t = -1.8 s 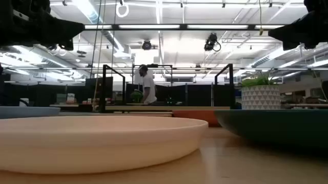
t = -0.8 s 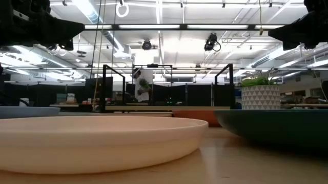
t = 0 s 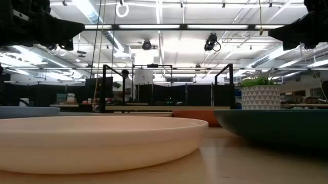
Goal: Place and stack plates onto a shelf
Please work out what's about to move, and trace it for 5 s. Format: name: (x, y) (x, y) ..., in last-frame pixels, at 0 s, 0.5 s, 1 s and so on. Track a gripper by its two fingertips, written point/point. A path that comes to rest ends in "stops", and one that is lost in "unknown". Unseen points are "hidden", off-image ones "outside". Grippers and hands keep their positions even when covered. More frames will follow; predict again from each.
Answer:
orange plate: (212, 118) (212, 118) (212, 118) (212, 118) (212, 118) (212, 118) (212, 118) (212, 118) (212, 118) (211, 118) (202, 105)
robot's left gripper: (83, 27)/(83, 26) (83, 27)/(83, 26) (83, 27)/(83, 26) (82, 15)/(82, 15) (81, 8)/(81, 7) (80, 4)/(80, 3) stops
robot's right gripper: (268, 33)/(268, 33) (268, 33)/(268, 33) (268, 33)/(268, 33) (270, 3)/(270, 3) outside (245, 17)/(245, 17) (225, 35)/(225, 36) (200, 65)/(199, 65) (199, 102)/(198, 100) (202, 119)/(201, 117) (203, 108)/(203, 108)

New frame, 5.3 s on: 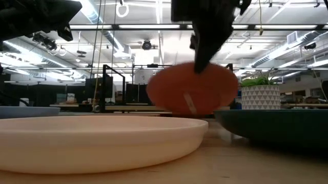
orange plate: (192, 89) (189, 84) (194, 98) (196, 101) stops
salmon plate: (118, 119) (118, 119) (118, 119) (118, 119) (118, 119) (118, 119) (118, 119) (118, 119) (120, 118) (130, 113) (131, 90)
robot's right gripper: (195, 72)/(195, 72) (190, 76)/(190, 76) (195, 100)/(195, 100) (192, 102)/(192, 102) (192, 100)/(192, 99) (179, 90)/(177, 88) (183, 90)/(177, 88) (160, 109)/(154, 103) (151, 123)/(146, 117) (157, 124)/(157, 124) (149, 91)/(148, 91)

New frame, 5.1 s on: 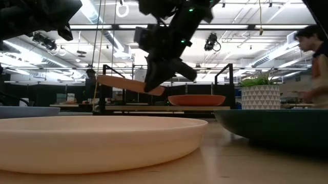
salmon plate: (131, 85) (138, 87) (140, 96) (138, 102) stops
dark green plate: (290, 128) (290, 128) (290, 128) (290, 128) (290, 128) (290, 128) (287, 126) (283, 123) (265, 110) (210, 73) (187, 79)
robot's right gripper: (146, 91)/(145, 90) (146, 87)/(146, 87) (148, 98)/(147, 98) (150, 99)/(149, 97) (162, 95)/(160, 93) (211, 92)/(203, 94) (242, 111)/(228, 113) (238, 123)/(234, 123) (224, 93)/(224, 93) (186, 67)/(186, 68) (191, 74)/(191, 74)

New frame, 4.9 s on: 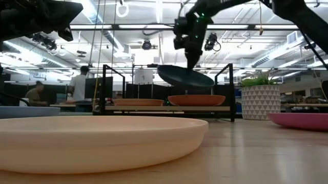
dark green plate: (186, 77) (193, 90) (197, 97) (198, 97) (198, 97) (198, 97) (198, 97) (198, 97) (198, 97) (198, 97) hidden
magenta plate: (309, 121) (309, 121) (309, 121) (309, 121) (309, 121) (309, 121) (309, 121) (308, 121) (300, 119) (265, 113) (203, 87)
pale peach plate: (95, 143) (95, 143) (95, 143) (95, 143) (95, 143) (95, 143) (95, 143) (96, 143) (102, 143) (106, 143) (106, 143)
robot's right gripper: (188, 73)/(188, 73) (195, 75)/(195, 75) (193, 75)/(194, 75) (175, 65)/(175, 66) (181, 80)/(178, 82) (210, 85)/(203, 87) (270, 93)/(264, 93) (304, 112)/(293, 110) (313, 127)/(306, 125) (293, 112)/(292, 112) (238, 81)/(237, 81)

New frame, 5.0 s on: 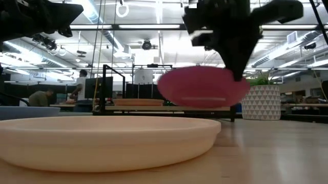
magenta plate: (203, 87) (180, 70) (188, 81) (197, 93) stops
beige plate: hidden hidden hidden hidden hidden hidden hidden hidden hidden (293, 92) (198, 60)
robot's right gripper: (238, 81)/(237, 81) (208, 71)/(208, 71) (210, 82)/(210, 82) (209, 91)/(208, 90) (225, 82)/(222, 82) outside outside outside outside (272, 95)/(272, 95) (195, 67)/(195, 67)

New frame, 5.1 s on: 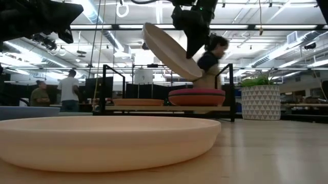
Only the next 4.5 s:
beige plate: (172, 52) (181, 59) (239, 83) (246, 102) (245, 119) (245, 124) (234, 123) (183, 77) (153, 60) (146, 61)
robot's right gripper: (188, 59)/(188, 59) (193, 63)/(193, 63) (228, 86)/(228, 86) (222, 95)/(221, 95) (246, 88)/(240, 90) (293, 118)/(270, 115) (289, 129)/(283, 128) (231, 80)/(231, 80) (165, 55)/(164, 55) (162, 65)/(162, 65)

